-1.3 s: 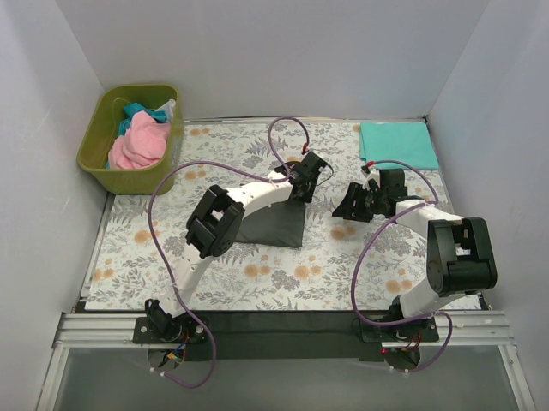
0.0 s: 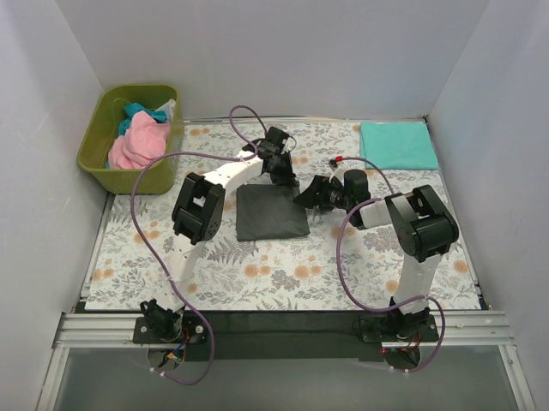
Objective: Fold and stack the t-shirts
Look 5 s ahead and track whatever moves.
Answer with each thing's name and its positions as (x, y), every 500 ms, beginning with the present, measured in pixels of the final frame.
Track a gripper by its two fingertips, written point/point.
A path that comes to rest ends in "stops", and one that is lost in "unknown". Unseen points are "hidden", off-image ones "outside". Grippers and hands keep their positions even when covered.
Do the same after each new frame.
dark grey folded t-shirt: (272, 212) (273, 210) (274, 208) (280, 202) (310, 179) (340, 156) (356, 146) (369, 139) (380, 134) (384, 140) (389, 142)
robot's left gripper: (294, 186)/(296, 185) (294, 182)/(296, 181) (292, 178)/(294, 177) (281, 180)/(289, 173) (237, 165)/(259, 156) (237, 180)/(260, 175) (238, 180)/(261, 176) (239, 181)/(261, 177) (241, 184)/(262, 179) stops
robot's right gripper: (295, 199)/(307, 200) (289, 194)/(299, 195) (287, 193)/(294, 194) (291, 192)/(292, 192) (318, 166)/(319, 166) (351, 136)/(352, 135) (367, 121)/(368, 120) (375, 115)/(375, 114) (390, 109)/(391, 109) (394, 123)/(395, 123) (405, 128)/(406, 128)

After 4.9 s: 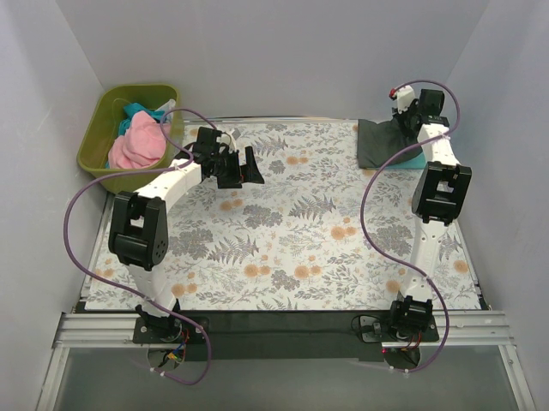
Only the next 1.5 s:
robot's right gripper: (404, 128)/(405, 128) (408, 124)/(410, 123) (410, 129)/(426, 119) (406, 112)/(421, 106)

